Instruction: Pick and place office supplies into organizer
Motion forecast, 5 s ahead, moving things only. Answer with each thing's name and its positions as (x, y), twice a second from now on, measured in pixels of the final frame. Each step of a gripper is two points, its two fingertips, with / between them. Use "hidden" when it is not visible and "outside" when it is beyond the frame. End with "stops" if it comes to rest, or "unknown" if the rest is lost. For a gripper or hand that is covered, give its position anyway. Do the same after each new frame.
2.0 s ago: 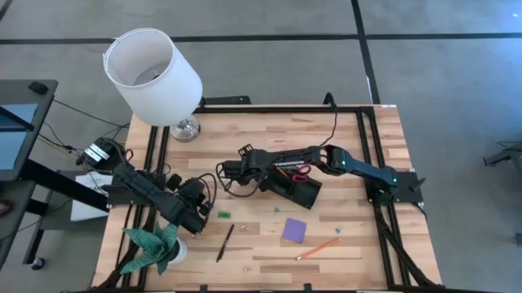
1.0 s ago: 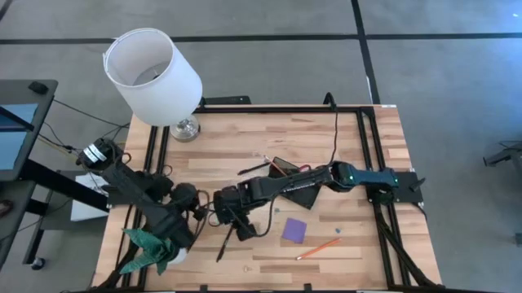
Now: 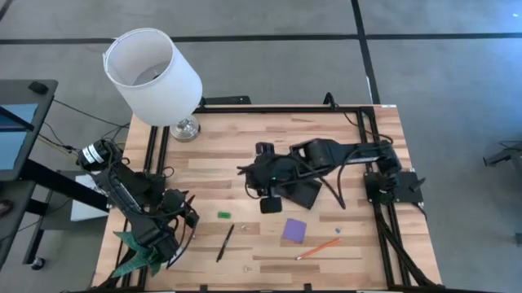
robot's left gripper: (188, 191)/(193, 195) (187, 196)/(190, 202) (203, 218)/(202, 225) (197, 229)/(195, 236) (193, 238)/(192, 245) (189, 230)/(187, 236) (195, 234)/(193, 241) (194, 234)/(192, 239) (192, 234)/(192, 234) (214, 221)/(214, 221) (243, 197)/(243, 197)
robot's right gripper: (249, 188)/(248, 179) (246, 189)/(245, 181) (250, 181)/(250, 173) (266, 176)/(266, 168) (284, 189)/(282, 180) (284, 197)/(283, 187) (281, 192)/(280, 182) (283, 196)/(281, 186) (285, 202)/(283, 192) (285, 202)/(283, 192) (304, 177)/(304, 167)

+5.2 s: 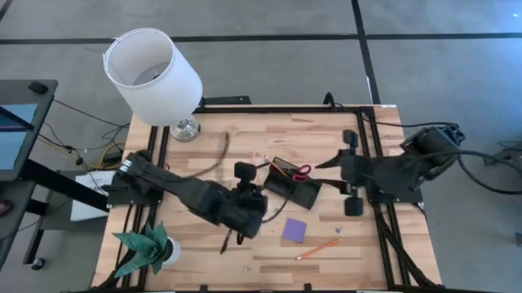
robot's left gripper: (261, 188)/(261, 188) (287, 185)/(287, 185) (293, 182)/(293, 182) (292, 173)/(292, 173) (292, 160)/(292, 160) (292, 155)/(293, 163) (296, 155)/(298, 165) (258, 133)/(261, 143) (243, 122)/(247, 132) (241, 131)/(244, 141) (241, 134)/(244, 145)
robot's right gripper: (316, 180)/(316, 170) (320, 197)/(319, 186) (320, 197)/(319, 185) (321, 196)/(320, 185) (322, 195)/(321, 184) (322, 194)/(321, 183) (321, 191)/(320, 180) (329, 206)/(329, 195) (311, 245)/(313, 236) (296, 264)/(296, 255) (296, 267)/(295, 260)

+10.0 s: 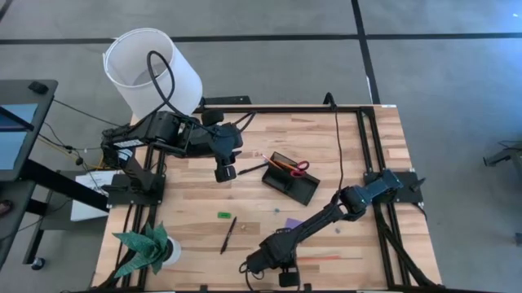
orange pencil: (316, 258) (303, 243) hidden hidden hidden (264, 144) (262, 148) (263, 152) (268, 157) (272, 160) (273, 160)
robot's left gripper: (238, 141)/(241, 152) (238, 139)/(241, 150) (221, 109)/(227, 119) (200, 104)/(207, 114) (207, 114)/(212, 124) (204, 113)/(210, 123) (204, 117)/(209, 127) stops
robot's right gripper: (290, 259)/(290, 259) (283, 242)/(283, 242) (280, 190)/(280, 190) (262, 143)/(262, 143) (245, 129)/(245, 129) (258, 126)/(258, 126) (252, 134)/(252, 134) (253, 139)/(253, 139) (255, 142)/(255, 142) (259, 144)/(259, 144) (261, 151)/(262, 150)

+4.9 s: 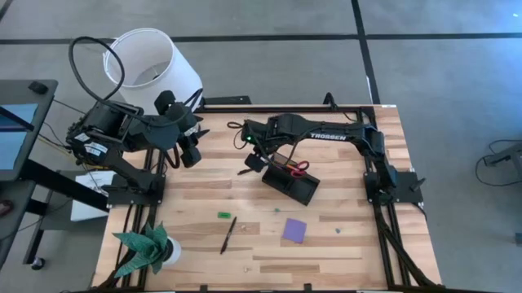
robot's left gripper: (204, 120)/(209, 130) (204, 120)/(209, 130) (205, 123)/(210, 134) (207, 150)/(212, 159) (186, 143)/(190, 151) (211, 164)/(213, 171) (222, 160)/(226, 166) (233, 167)/(237, 173) (235, 165)/(241, 173) (237, 166)/(244, 174) (240, 168)/(246, 175)
robot's right gripper: (259, 150)/(259, 150) (263, 155)/(266, 151) (255, 156)/(257, 150) (299, 149)/(301, 143) (322, 160)/(324, 154) (308, 195)/(307, 190) (290, 186)/(290, 181) (289, 198)/(289, 194) (291, 204)/(291, 199) stops

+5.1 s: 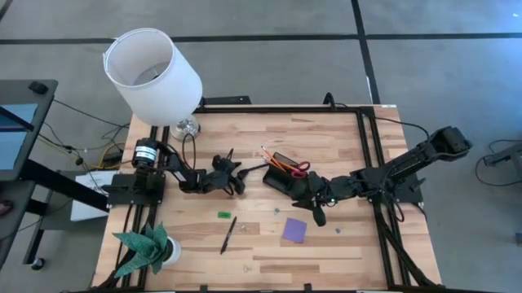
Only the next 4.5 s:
black pen: (254, 168) (254, 169) (253, 171) (249, 171) (246, 161) (264, 163) (289, 166) (293, 162) (293, 162) hidden
robot's left gripper: (240, 168)/(246, 176) (245, 174)/(247, 178) (250, 179)/(250, 180) (243, 175)/(243, 176) (233, 160)/(234, 161) (253, 165)/(253, 167) (269, 157)/(268, 158) (269, 150)/(267, 150) (270, 156)/(269, 156) (277, 160)/(272, 162)
robot's right gripper: (292, 205)/(291, 200) (292, 205)/(291, 200) (292, 205)/(291, 200) (292, 205)/(291, 200) (301, 217)/(299, 212) (308, 225)/(305, 220) stops

